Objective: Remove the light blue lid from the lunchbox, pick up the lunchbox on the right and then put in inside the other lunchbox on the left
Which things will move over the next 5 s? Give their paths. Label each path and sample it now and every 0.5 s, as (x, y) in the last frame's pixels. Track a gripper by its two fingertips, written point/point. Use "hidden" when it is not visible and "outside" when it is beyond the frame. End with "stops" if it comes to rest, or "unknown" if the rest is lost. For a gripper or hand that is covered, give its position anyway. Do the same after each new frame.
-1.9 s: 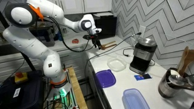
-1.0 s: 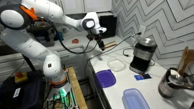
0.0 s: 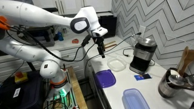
gripper: (104, 58)/(104, 52) (105, 59)/(106, 53) (109, 72)/(114, 63) (115, 87)/(122, 76) (120, 95)/(127, 82) (120, 99)/(127, 85) outside/(127, 96) outside/(132, 100) outside/(135, 105) outside/(134, 103) outside/(134, 102)

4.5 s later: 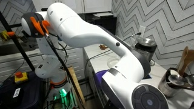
light blue lid: hidden hidden hidden hidden hidden hidden hidden hidden (139, 101) (141, 100) (143, 97)
gripper: outside/(134, 103) outside/(134, 102) outside/(134, 103) outside/(134, 101) outside/(137, 101) outside/(136, 104) outside/(138, 106) outside/(137, 108) outside outside outside/(140, 107)

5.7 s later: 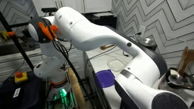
gripper: outside/(142, 95) (142, 107)/(143, 96) outside/(143, 96) (142, 107)/(142, 97) (142, 103)/(142, 101) (143, 100)/(143, 99) (144, 96)/(144, 94) (138, 108)/(138, 106) outside outside outside

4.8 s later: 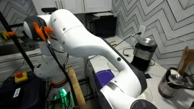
clear rectangular lunchbox: (139, 96) (139, 96) (139, 96) (139, 96) (140, 95) (141, 92) (141, 89) (139, 82) (135, 74) (133, 70) (131, 67)
gripper: outside outside outside/(138, 96) (131, 107)/(133, 96) (132, 98)/(133, 96) (133, 95)/(134, 94) (134, 93)/(134, 93) (132, 79)/(132, 78) (126, 71)/(127, 71) (125, 70)/(126, 69) (124, 65)/(125, 65)

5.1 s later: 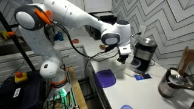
clear rectangular lunchbox: (131, 67) (125, 64) (122, 62) (120, 62) (119, 61) (118, 60) (117, 61) (118, 62) (118, 63) stops
gripper: (123, 64)/(124, 64) (118, 61)/(119, 61) (116, 59)/(116, 58) (115, 58)/(116, 58) (115, 57)/(115, 57) (113, 56)/(114, 56) (112, 57)/(112, 57) (112, 59)/(112, 58) (112, 60)/(113, 60) (110, 61)/(115, 58) (109, 60)/(116, 55)

